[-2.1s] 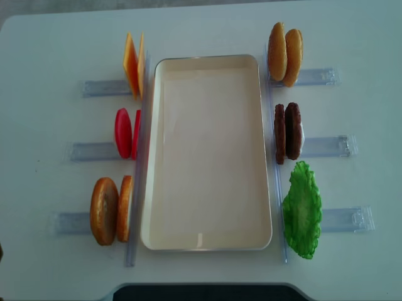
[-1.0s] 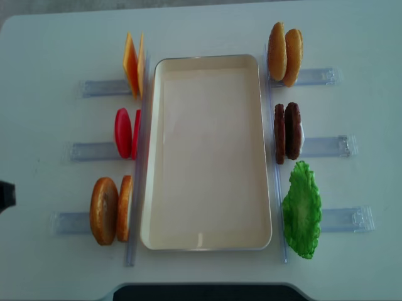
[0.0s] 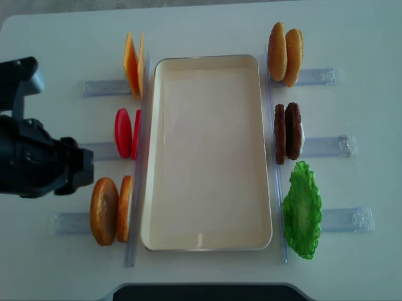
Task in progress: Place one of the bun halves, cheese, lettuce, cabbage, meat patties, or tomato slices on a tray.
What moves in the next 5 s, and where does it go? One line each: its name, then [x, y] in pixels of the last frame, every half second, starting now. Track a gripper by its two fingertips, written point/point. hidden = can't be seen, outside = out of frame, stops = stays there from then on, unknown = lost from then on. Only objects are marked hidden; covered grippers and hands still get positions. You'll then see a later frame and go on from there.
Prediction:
bun half with white cut face: [125, 208] [125, 208] [125, 208] [125, 208] [125, 208] [122, 211] [140, 189] [170, 179] [193, 181] [206, 175] [215, 179]
black robot gripper: [92, 167]/[73, 172] [134, 171]/[112, 177] [149, 179]/[120, 183] [156, 188]/[121, 190] [142, 201]/[118, 201] [133, 204]/[117, 203] [151, 179]/[135, 182] [176, 169]/[162, 175] [189, 174]/[181, 179] [202, 169]/[194, 175] [211, 173]/[204, 178]

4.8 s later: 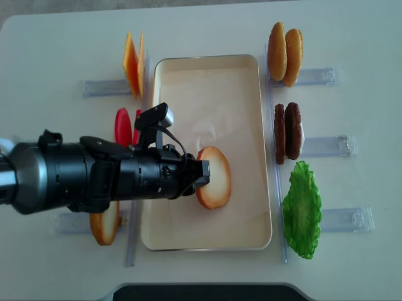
bun half with white cut face: [214, 177] [219, 180] [216, 170] [214, 173] [209, 174] [204, 190] [202, 197] stops
black robot gripper: [209, 172]/[202, 177] [215, 175]/[207, 180] [213, 166]/[205, 171] [211, 169]/[203, 174] [216, 168]/[201, 175] [192, 190]/[182, 192] [143, 179]/[133, 178] [83, 163]/[70, 164] [23, 142]/[12, 148] [11, 180]/[1, 184] outside

